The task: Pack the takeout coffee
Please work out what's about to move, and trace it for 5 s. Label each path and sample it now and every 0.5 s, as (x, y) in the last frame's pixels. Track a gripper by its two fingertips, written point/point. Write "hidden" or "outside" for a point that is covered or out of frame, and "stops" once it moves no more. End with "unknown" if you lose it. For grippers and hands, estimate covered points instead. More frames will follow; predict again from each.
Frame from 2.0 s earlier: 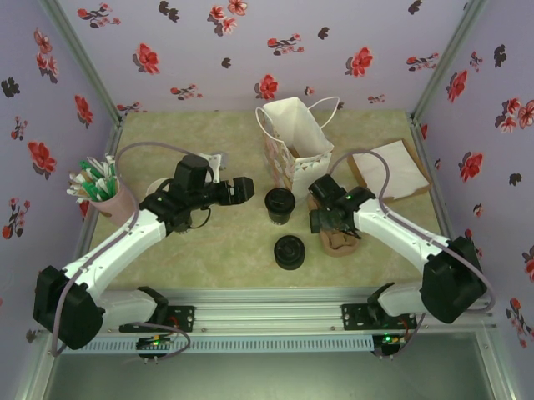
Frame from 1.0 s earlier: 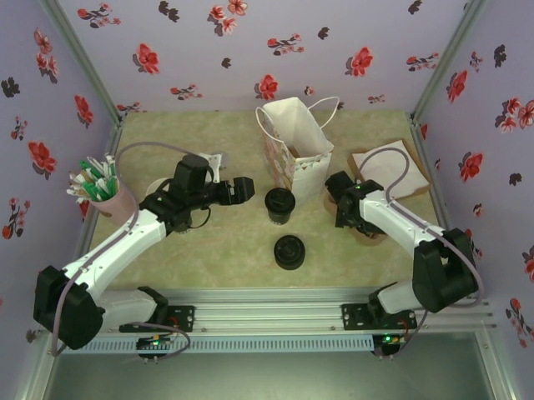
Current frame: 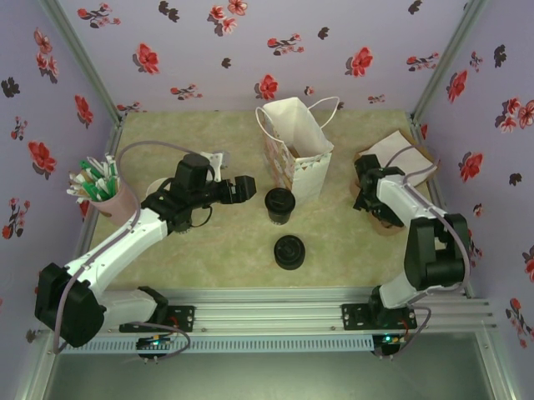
black lidded coffee cup: (279, 206) (279, 206) (279, 206) (284, 206) (299, 211) (304, 211) (306, 212) (310, 217) (308, 223) (307, 229) (305, 235)
stack of black lids: (290, 252) (290, 252) (290, 252) (290, 252) (290, 252) (290, 252) (290, 252) (290, 252) (288, 257) (286, 262) (285, 267)
robot's left gripper: (233, 186)/(255, 184) (239, 190)/(256, 187) (248, 200)/(256, 197) (262, 205)/(269, 203) (271, 209)/(277, 207) (267, 218)/(275, 216) (269, 218)/(279, 216) (276, 218)/(286, 216) (280, 226)/(289, 225) (284, 227)/(292, 225) (281, 222)/(288, 221)
robot's right gripper: (369, 209)/(397, 220) (366, 195)/(396, 209) (343, 204)/(370, 215) (333, 207)/(360, 216) (318, 210)/(344, 216) (304, 207)/(323, 216) (321, 200)/(336, 213) (327, 202)/(336, 210) (319, 203)/(328, 209) (301, 202)/(311, 208) (293, 208)/(305, 213)

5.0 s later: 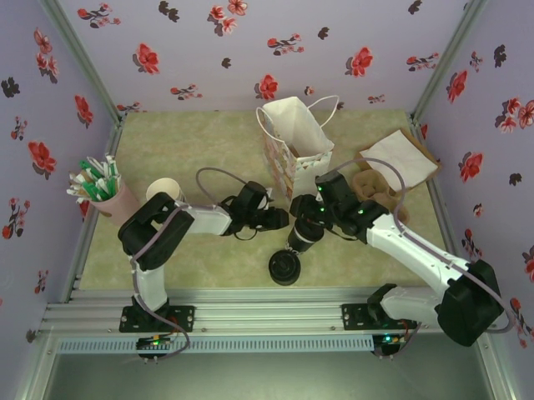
robot's left gripper: (281, 222)/(288, 221) (274, 220)/(282, 219) (267, 214)/(275, 212) (269, 225)/(270, 225) (282, 242)/(282, 242) (289, 242)/(289, 242) (288, 243)/(288, 243) (289, 243)/(289, 243) (281, 227)/(287, 227) (250, 215)/(262, 214) (246, 217)/(258, 215)
robot's right gripper: (293, 208)/(305, 213) (280, 214)/(293, 217) (277, 213)/(291, 216) (296, 217)/(300, 217) (301, 226)/(302, 227) (301, 229)/(303, 229) (301, 229)/(303, 229) (301, 230)/(303, 230) (295, 217)/(317, 219) (286, 224)/(317, 221) (286, 233)/(314, 228)

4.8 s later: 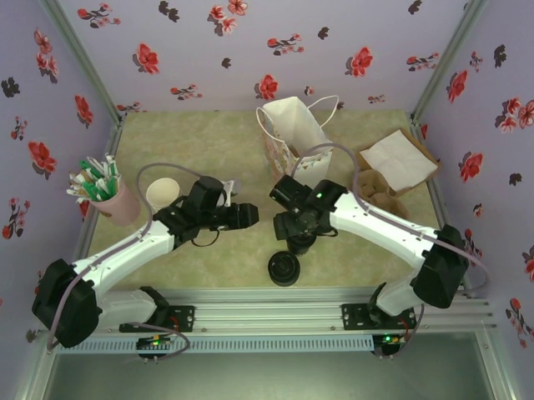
black lidded coffee cup: (301, 238) (301, 238) (301, 238) (301, 238) (300, 238) (307, 234) (318, 233) (331, 226) (339, 208) (341, 180) (340, 166)
white patterned paper bag: (297, 152) (297, 152) (297, 152) (297, 152) (297, 152) (297, 152) (297, 152) (298, 152) (300, 155) (308, 165) (318, 176)
robot's left gripper: (246, 217)/(259, 215) (246, 216)/(258, 214) (246, 216)/(258, 214) (246, 216)/(258, 214) (244, 213)/(256, 211) (243, 167)/(256, 161) (238, 126)/(247, 120) (260, 125)/(267, 121) (271, 129)/(278, 126) (290, 149)/(296, 147) (305, 158)/(312, 157)
robot's right gripper: (284, 231)/(314, 226) (287, 234)/(314, 229) (288, 235)/(313, 230) (288, 235)/(313, 230) (289, 235)/(312, 230) (294, 234)/(316, 230) (313, 230)/(336, 227) (325, 232)/(348, 230) (343, 209)/(368, 208) (335, 180)/(362, 177) (340, 157)/(367, 155)

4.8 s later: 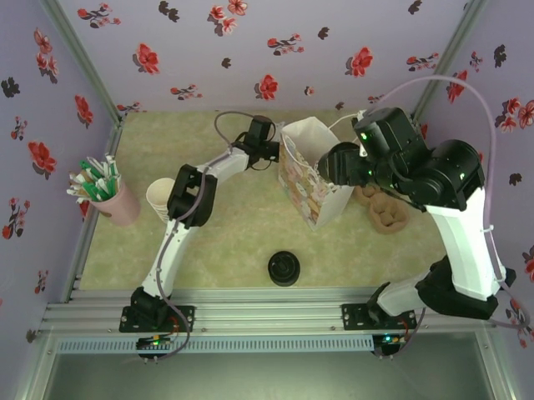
black lidded coffee cup: (340, 164) (341, 169) (343, 175) (344, 187) (339, 193) (342, 194) (343, 196) stops
white patterned paper bag: (315, 173) (323, 180) (331, 188) (333, 191) (331, 191) (334, 193) stops
robot's left gripper: (298, 155)/(304, 152) (313, 164)/(319, 162) (307, 168)/(313, 166) (278, 165)/(285, 162) (286, 188)/(293, 186) (289, 182)/(295, 180) (287, 183)/(294, 181) (286, 183)/(293, 181) (285, 183)/(293, 181) (279, 186)/(293, 183) (274, 185)/(292, 182)
robot's right gripper: (336, 165)/(364, 162) (344, 156)/(371, 155) (339, 168)/(364, 165) (336, 184)/(359, 181) (328, 196)/(351, 193) (334, 197)/(355, 193) (331, 202)/(352, 199) (331, 204)/(352, 201) (331, 205)/(351, 202) (328, 208)/(348, 206) (328, 208)/(348, 207)

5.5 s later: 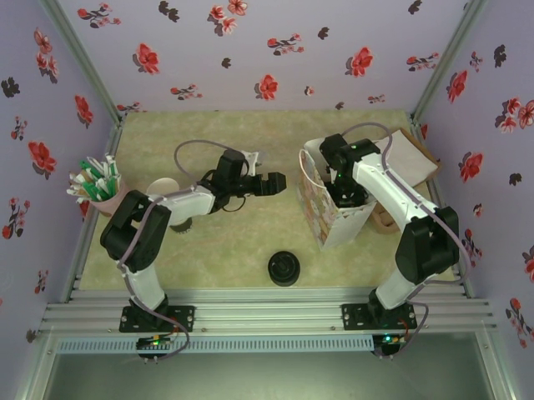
black lidded coffee cup: (345, 198) (345, 198) (346, 199) (346, 200) (346, 201) (346, 201) (345, 202) (343, 205) (341, 207) (341, 211) (341, 213)
robot's left gripper: (268, 184)/(287, 182) (267, 184)/(286, 182) (267, 184)/(286, 182) (267, 184)/(286, 182) (267, 184)/(286, 182) (267, 184)/(286, 182) (267, 184)/(286, 182) (267, 183)/(286, 181) (267, 181)/(285, 179) (265, 179)/(284, 177) (259, 175)/(279, 174)
robot's right gripper: (328, 209)/(348, 207) (328, 209)/(348, 208) (328, 210)/(348, 208) (328, 210)/(348, 209) (328, 209)/(348, 207) (328, 209)/(348, 207) (327, 208)/(348, 207) (325, 209)/(348, 207) (325, 209)/(355, 208) (327, 203)/(358, 202) (329, 192)/(363, 193)

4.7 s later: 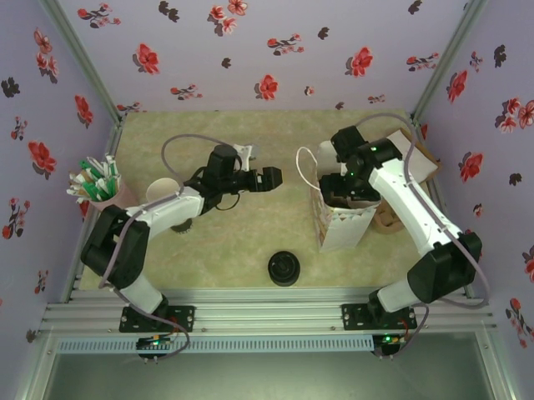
robot's left gripper: (263, 177)/(283, 175) (255, 173)/(276, 172) (241, 159)/(265, 162) (205, 154)/(234, 157) (184, 168)/(215, 169) (132, 165)/(161, 153) (99, 171)/(115, 162) (105, 163)/(115, 158) (105, 167)/(114, 163) (107, 168)/(114, 165) (108, 162)/(109, 162)
robot's right gripper: (327, 198)/(360, 198) (332, 186)/(366, 187) (343, 173)/(378, 177) (337, 168)/(365, 170) (277, 178)/(304, 169) (241, 176)/(263, 168) (232, 171)/(249, 167) (251, 177)/(265, 175) stops

